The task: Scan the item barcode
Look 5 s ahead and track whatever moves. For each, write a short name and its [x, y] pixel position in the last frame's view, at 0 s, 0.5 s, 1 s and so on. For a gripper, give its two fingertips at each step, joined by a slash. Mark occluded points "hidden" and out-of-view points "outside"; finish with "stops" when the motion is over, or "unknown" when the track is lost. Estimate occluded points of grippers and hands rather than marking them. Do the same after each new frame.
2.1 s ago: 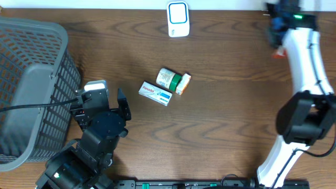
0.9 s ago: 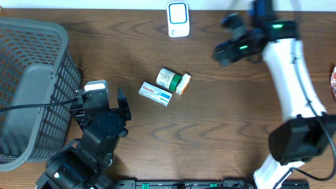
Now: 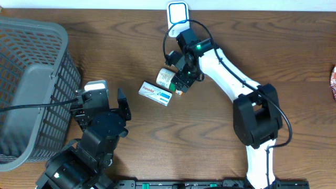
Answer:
small orange box: [183, 84] hidden hidden [184, 82] [201, 62] [212, 55] [220, 51] [210, 61] [197, 71] [201, 88] [206, 111]
robot's right gripper: [177, 88]/[189, 73] [179, 90]/[188, 78] [179, 97]/[187, 89] [182, 85]/[186, 80] [194, 64]/[193, 58] [196, 54]/[195, 54] [217, 49]/[216, 51] [206, 62]/[207, 61] [187, 73]/[190, 73] [192, 85]/[201, 90] [195, 111]/[206, 119]

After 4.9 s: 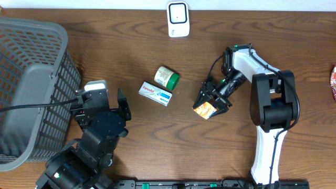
small orange box: [205, 109] [207, 115] [201, 90] [188, 55] [180, 31] [184, 23] hidden hidden [197, 26] [296, 59] hidden
robot's right gripper: [195, 109]/[205, 117] [197, 118]/[209, 127] [192, 94]/[201, 98] [179, 42]/[192, 41] [179, 28]/[191, 27] [180, 12]/[193, 10] [173, 7]/[186, 5] [174, 12]/[186, 12] [199, 19]/[207, 19] [304, 54]/[314, 57] [315, 61]/outside

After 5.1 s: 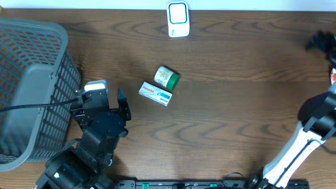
white jar with green lid: [167, 78] [167, 78] [167, 78] [167, 78] [167, 78] [169, 79] [179, 83] [192, 87] [199, 96] [205, 105] [209, 115]
robot's right gripper: [306, 45]/[329, 61] [183, 61]/[205, 52] [164, 83]/[179, 68] [170, 92]/[181, 75] [169, 89]/[179, 73] [172, 88]/[178, 78] [190, 86]/[197, 74] [201, 97]/[208, 85] [204, 104]/[214, 92] [208, 113]/[219, 103] [211, 125]/[223, 116]

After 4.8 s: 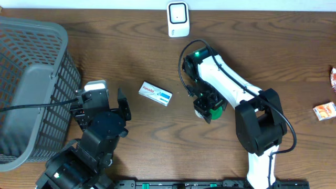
white jar with green lid: [208, 110] [211, 121] [212, 124] [212, 123] [212, 123] [212, 123] [212, 123] [212, 123] [212, 123] [212, 124] [210, 121]
robot's right gripper: [210, 122]/[222, 112] [212, 131]/[224, 123] [208, 135]/[225, 125] [199, 126]/[223, 117] [167, 93]/[193, 99] [172, 102]/[190, 119] [239, 108]/[261, 134] [213, 106]/[227, 133] [204, 106]/[215, 130] [203, 113]/[213, 136] [208, 122]/[214, 138]

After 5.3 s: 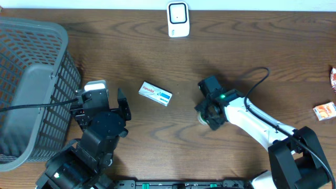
white jar with green lid: [207, 114] [203, 108] [203, 108] [203, 108] [203, 108] [203, 108] [202, 108] [200, 109] [198, 102] [191, 62] [185, 29]
robot's right gripper: [201, 111]/[211, 124] [193, 111]/[215, 110] [190, 99]/[215, 97] [191, 104]/[216, 102] [190, 106]/[213, 104] [192, 113]/[215, 109] [196, 111]/[210, 109] [193, 111]/[209, 109] [189, 113]/[204, 114] [177, 77]/[190, 76] [176, 28]/[191, 24]

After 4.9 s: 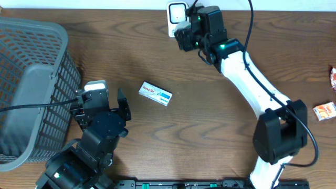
white jar with green lid: [186, 30] [183, 24] [181, 17] [213, 27] [267, 48] [311, 67] [317, 79] stops
robot's right gripper: [176, 31]/[191, 28] [173, 16]/[187, 13] [174, 6]/[188, 2] [177, 14]/[191, 10] [255, 29]/[274, 32] [309, 73]/[323, 82] [326, 43]/outside [183, 45]/[204, 38] [146, 97]/[156, 77] [146, 98]/[155, 78] [155, 97]/[161, 86]

